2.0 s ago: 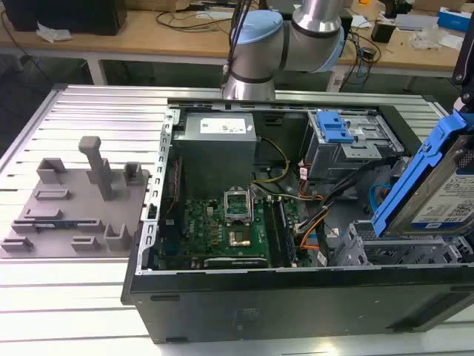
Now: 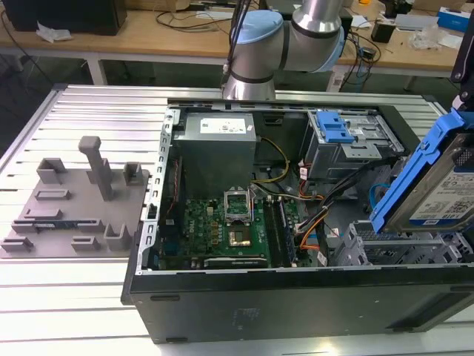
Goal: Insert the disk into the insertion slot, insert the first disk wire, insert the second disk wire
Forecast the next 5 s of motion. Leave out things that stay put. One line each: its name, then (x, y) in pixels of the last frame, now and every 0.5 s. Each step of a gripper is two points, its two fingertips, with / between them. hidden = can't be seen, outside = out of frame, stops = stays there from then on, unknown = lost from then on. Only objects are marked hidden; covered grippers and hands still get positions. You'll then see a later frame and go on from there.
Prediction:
hard disk in blue caddy: (457, 177) (454, 174) (449, 167) (447, 163) (445, 163) (443, 165) (441, 167) (441, 168) stops
gripper: (451, 141)/(467, 163) (448, 139)/(464, 159) (440, 132)/(455, 152) (440, 130)/(454, 149) (436, 130)/(451, 149) (434, 133)/(448, 152) (433, 135)/(446, 154) (431, 138)/(444, 157) stops

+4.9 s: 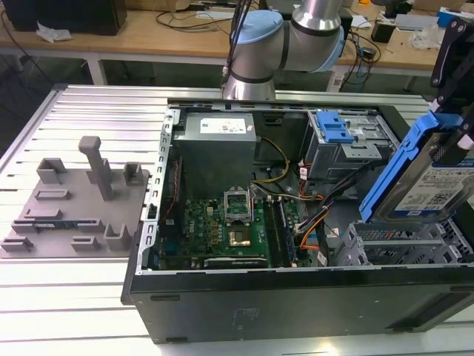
hard disk in blue caddy: (440, 171) (440, 173) (439, 176) (437, 180) (435, 184) (432, 187) (430, 191) (427, 196) (424, 200) (420, 206) (414, 214)
gripper: (431, 140)/(444, 159) (431, 143)/(444, 162) (431, 145)/(444, 164) (430, 149)/(443, 168) (427, 152)/(440, 172) (426, 156)/(438, 175) (424, 159)/(436, 179) (420, 165)/(432, 184) (416, 169)/(428, 189) (411, 177)/(422, 196) (406, 184)/(416, 204)

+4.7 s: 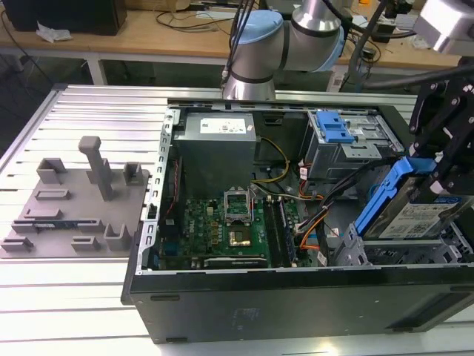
hard disk in blue caddy: (418, 209) (412, 217) (402, 230) (386, 249) (380, 257) stops
gripper: (409, 179)/(420, 198) (404, 187)/(414, 206) (399, 192)/(410, 212) (398, 188)/(412, 216) (398, 188)/(412, 216) (398, 188)/(412, 216) (398, 188)/(412, 216) (395, 184)/(410, 210) (404, 186)/(420, 211) (399, 186)/(415, 208) (396, 179)/(412, 198)

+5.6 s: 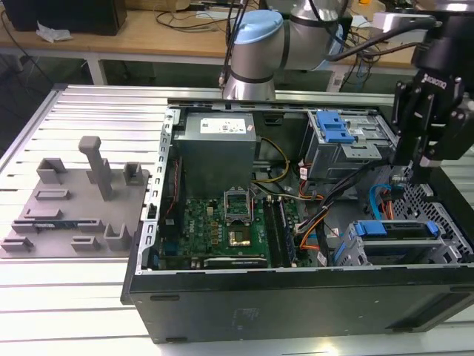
gripper: (402, 165)/(417, 180) (410, 162)/(427, 177) (409, 163)/(426, 177) (405, 164)/(420, 176) (401, 160)/(415, 170) (398, 165)/(413, 175) (398, 168)/(413, 179) (398, 171)/(412, 181) (399, 174)/(413, 184) stops

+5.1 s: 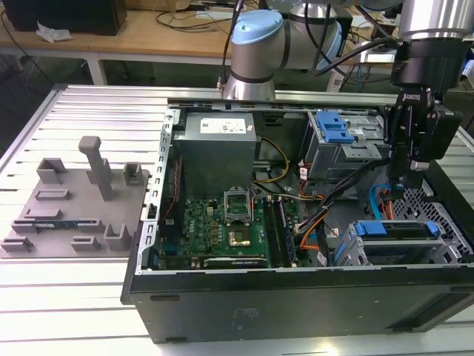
gripper: (398, 177)/(412, 186) (398, 178)/(408, 185) (397, 177)/(405, 182) (397, 178)/(405, 184) (397, 179)/(405, 184) (397, 179)/(406, 184) (400, 181)/(403, 183) (400, 181)/(402, 183) (404, 181)/(406, 183) (406, 184)/(408, 185) (406, 187)/(408, 189)

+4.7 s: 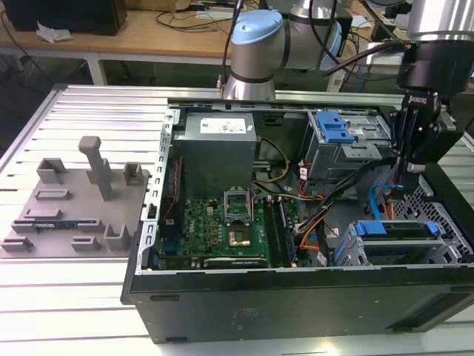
gripper: (405, 185)/(408, 186) (406, 188)/(409, 190) (406, 189)/(408, 192) (407, 191)/(409, 193) (407, 191)/(409, 193) (407, 191)/(410, 194) (406, 191)/(408, 194) (410, 195)/(412, 199) (412, 198)/(414, 201) (413, 198)/(415, 201) (418, 199)/(420, 202)

